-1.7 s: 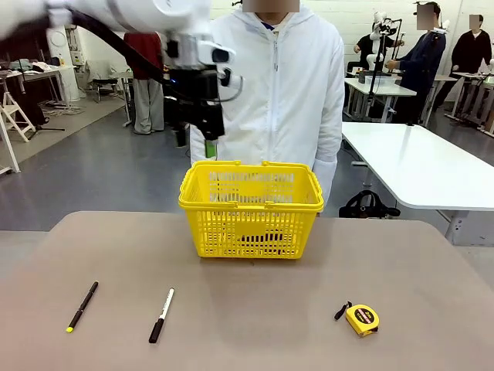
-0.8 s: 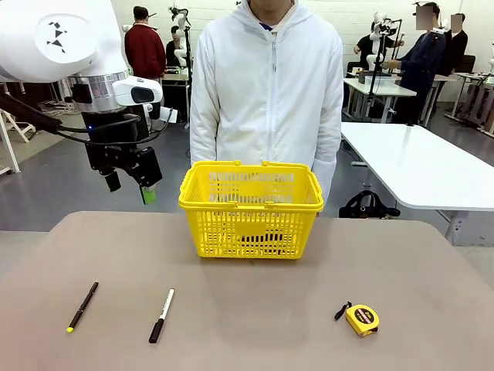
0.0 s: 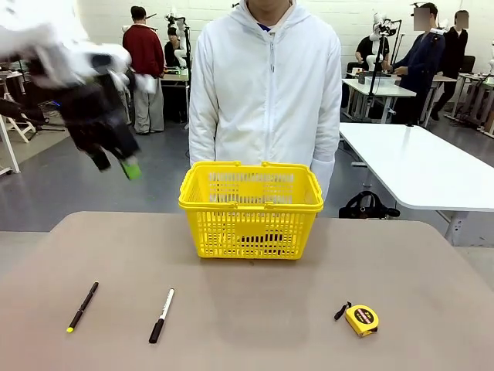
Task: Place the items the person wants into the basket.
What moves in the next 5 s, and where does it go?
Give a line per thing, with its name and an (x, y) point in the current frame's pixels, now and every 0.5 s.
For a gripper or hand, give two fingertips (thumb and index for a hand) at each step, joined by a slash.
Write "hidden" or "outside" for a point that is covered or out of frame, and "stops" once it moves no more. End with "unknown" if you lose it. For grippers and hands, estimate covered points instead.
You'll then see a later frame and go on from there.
robot's left gripper: (133, 177)/(107, 171) (12, 120)/(18, 127) outside outside outside outside outside (37, 204)/(13, 188) (66, 265)/(31, 252) (92, 283)/(60, 273) (93, 283)/(60, 273)

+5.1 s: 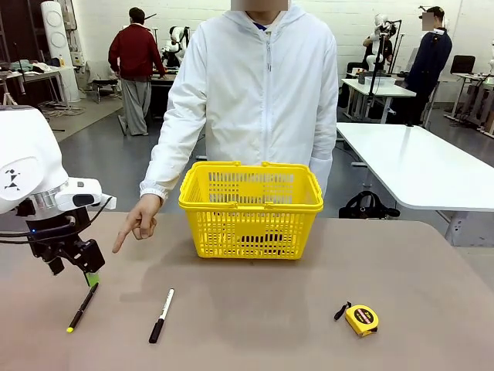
black pen with yellow tip: (83, 307) (83, 307) (83, 307) (83, 307) (83, 307) (83, 307) (82, 308) (67, 299) (48, 252) (47, 224) (86, 204)
hand on the left: (144, 237)/(114, 252) (144, 239)/(116, 253) (144, 239)/(116, 254) (145, 239)/(117, 254) (145, 238)/(117, 253) (145, 237)/(116, 252) (144, 236)/(115, 251) (150, 224)/(127, 238) outside outside outside
robot's left gripper: (93, 283)/(60, 273) (108, 293)/(69, 288) (110, 306)/(70, 301) (104, 303)/(65, 300) (95, 305)/(75, 304) (91, 306)/(81, 305) (89, 306)/(84, 305) (81, 305)/(76, 304) (50, 245)/(46, 244) (58, 219)/(53, 217) (57, 221)/(53, 220)

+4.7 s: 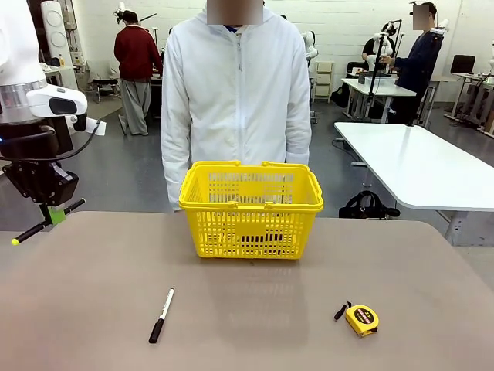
black pen with yellow tip: (49, 221) (111, 192) (173, 163) (224, 176) (228, 198) (228, 220) (228, 239) stops
robot's left gripper: (57, 221)/(53, 219) (72, 210)/(69, 208) (178, 164)/(176, 162) (228, 179)/(227, 176) (232, 200)/(231, 198) (232, 207)/(229, 196) (231, 208)/(227, 192) (231, 207)/(227, 191) (232, 204)/(227, 187) (203, 155)/(194, 136) (113, 184)/(105, 156)

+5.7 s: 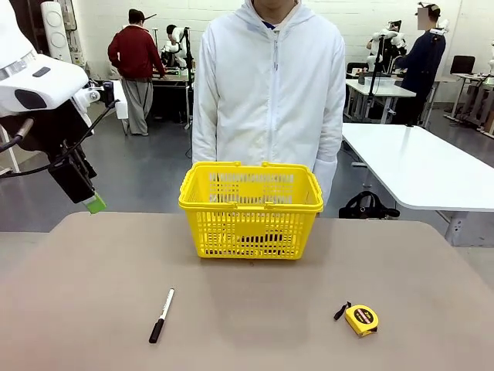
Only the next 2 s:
robot's left gripper: (99, 208)/(92, 179) (90, 199)/(85, 172) outside outside outside

